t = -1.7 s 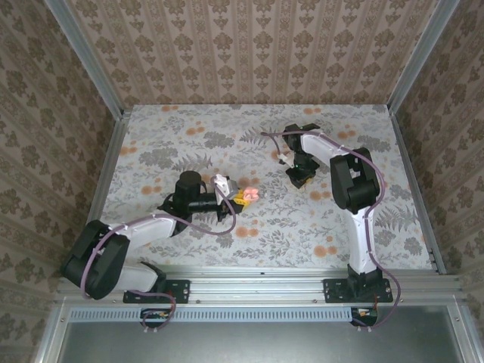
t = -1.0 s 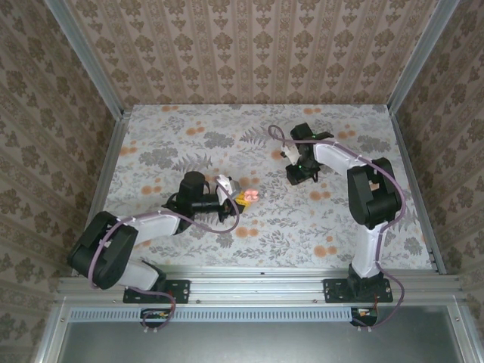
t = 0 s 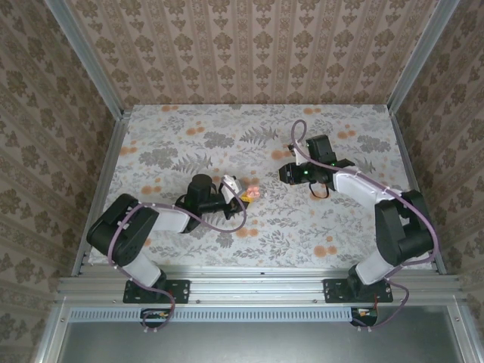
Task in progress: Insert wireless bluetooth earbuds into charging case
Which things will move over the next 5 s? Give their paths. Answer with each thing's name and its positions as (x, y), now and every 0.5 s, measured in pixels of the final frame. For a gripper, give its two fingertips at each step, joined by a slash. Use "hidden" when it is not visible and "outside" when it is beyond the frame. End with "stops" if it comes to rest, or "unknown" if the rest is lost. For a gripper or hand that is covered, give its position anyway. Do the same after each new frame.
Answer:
pink charging case: (253, 192) (254, 188) (255, 185) (255, 183) (254, 183) (254, 182) (253, 181) stops
robot's left gripper: (251, 195)/(253, 198) (252, 192)/(254, 195) (253, 188)/(255, 191) (253, 187)/(255, 190) (253, 187)/(255, 190) (253, 186)/(255, 189) (253, 186)/(254, 189) (252, 184)/(254, 188) stops
robot's right gripper: (279, 173)/(283, 173) (269, 173)/(273, 172) (263, 177)/(266, 177) (259, 179)/(262, 179) (259, 180)/(262, 180) (258, 178)/(261, 178) (256, 180)/(260, 180) (255, 179)/(260, 179) (257, 176)/(262, 175) stops

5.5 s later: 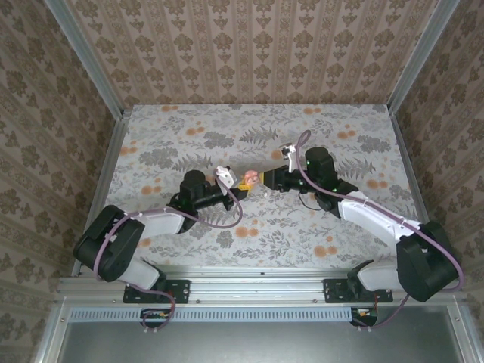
pink charging case: (251, 177) (245, 178) (242, 178) (243, 180) (245, 181) (246, 183) (247, 184) stops
robot's left gripper: (250, 181)/(252, 185) (244, 181)/(246, 184) (240, 181)/(242, 184) (242, 185)/(243, 188) (243, 186)/(244, 190) stops
robot's right gripper: (260, 174)/(265, 172) (265, 174)/(271, 170) (268, 175)/(275, 169) (267, 184)/(274, 173) (264, 189)/(268, 176) (256, 191)/(258, 175) (250, 200)/(249, 183) (248, 196)/(247, 180) (249, 196)/(248, 179) (258, 196)/(258, 179) (258, 193)/(258, 180)

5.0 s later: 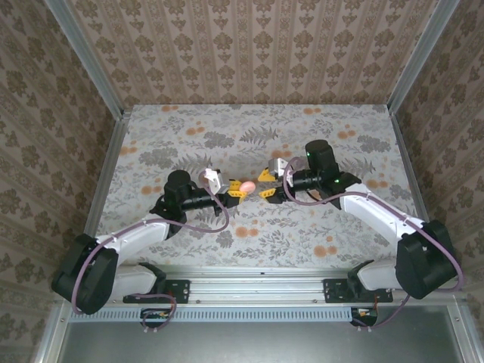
pink charging case: (247, 187) (247, 187) (247, 188) (247, 189) (246, 187) (246, 187) (245, 187) (252, 190) (274, 182) (297, 177) (304, 174)
robot's left gripper: (245, 188)/(246, 192) (245, 188)/(246, 191) (245, 188)/(246, 191) (245, 190)/(246, 193) (244, 188)/(246, 192) (244, 188)/(246, 192) (244, 188)/(245, 192) (239, 176)/(248, 198) (227, 163)/(244, 184) (213, 161)/(236, 173) (209, 162)/(232, 173)
robot's right gripper: (258, 193)/(258, 180) (255, 195)/(255, 181) (253, 195)/(252, 181) (254, 197)/(253, 184) (255, 192)/(254, 179) (251, 192)/(249, 181) (250, 190)/(249, 185) (255, 191)/(254, 187) (278, 181)/(280, 178) (298, 175)/(301, 172) (305, 170)/(308, 168)

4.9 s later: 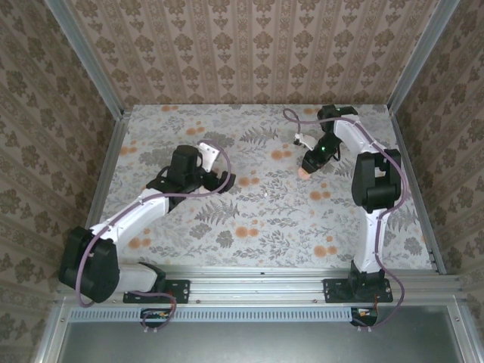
robot's left gripper: (209, 163)/(232, 173) (202, 160)/(225, 168) (199, 155)/(221, 161) (199, 155)/(220, 161) (198, 159)/(220, 163) (184, 170)/(208, 169) (189, 177)/(211, 179) (194, 184)/(211, 188) (197, 188)/(212, 192) (200, 190)/(212, 193) (200, 190)/(211, 193)
robot's right gripper: (305, 171)/(307, 168) (305, 173)/(308, 171) (307, 176)/(311, 173) (309, 175)/(314, 171) (301, 158)/(307, 155) (269, 160)/(276, 158) (268, 173)/(275, 171) (265, 173)/(271, 171) (265, 175)/(271, 173) stops

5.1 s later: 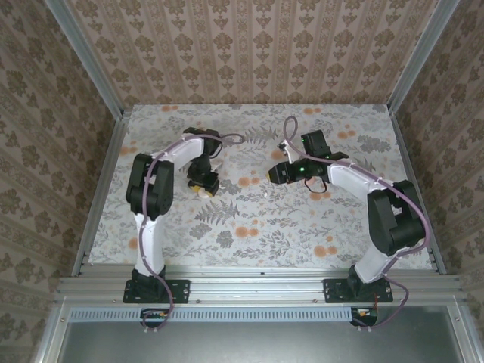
white charging case: (204, 193) (224, 198) (244, 203) (245, 203) (246, 203) (247, 201) (250, 196) (262, 183) (262, 191) (260, 192) (259, 194)
robot's left gripper: (200, 191)/(210, 195) (223, 189)/(228, 198) (242, 197)/(243, 208) (244, 197)/(245, 207) (245, 195)/(246, 206) (245, 195)/(246, 206) (244, 181)/(248, 203) (243, 176)/(248, 194) (252, 182)/(254, 199) (256, 186)/(256, 201) (257, 190)/(257, 201)
robot's right gripper: (267, 176)/(273, 174) (271, 174)/(278, 178) (257, 190)/(263, 195) (248, 195)/(254, 199) (245, 199)/(251, 203) (246, 200)/(249, 202) (252, 195)/(254, 196) (265, 186)/(266, 185) (267, 194)/(267, 191) (266, 199)/(265, 196) (264, 198)/(264, 194)

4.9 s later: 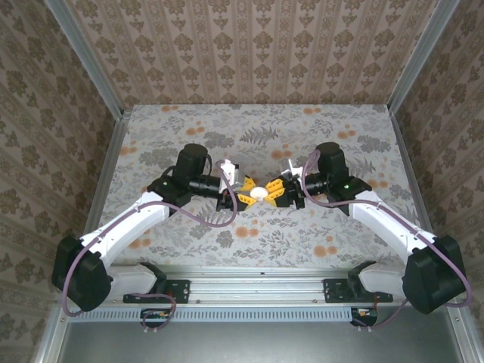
white charging case: (259, 194) (259, 194) (258, 193) (258, 192) (254, 189) (252, 189) (252, 189) (251, 186) (245, 185) (239, 185) (223, 181)
robot's left gripper: (257, 190)/(257, 201) (258, 194)/(257, 200) (259, 192)/(258, 202) (259, 193)/(258, 198) (253, 188)/(253, 193) (250, 189)/(251, 194) (251, 189)/(252, 194) (251, 189)/(252, 193) (250, 190)/(251, 195) (238, 188)/(240, 192) (205, 178)/(208, 180)
robot's right gripper: (265, 198)/(264, 194) (264, 198)/(263, 193) (264, 197)/(263, 193) (264, 197)/(263, 193) (264, 193)/(264, 179) (259, 190)/(260, 173) (254, 193)/(255, 176) (253, 190)/(255, 174) (258, 167)/(263, 152) (263, 162)/(271, 151) (263, 166)/(274, 160)

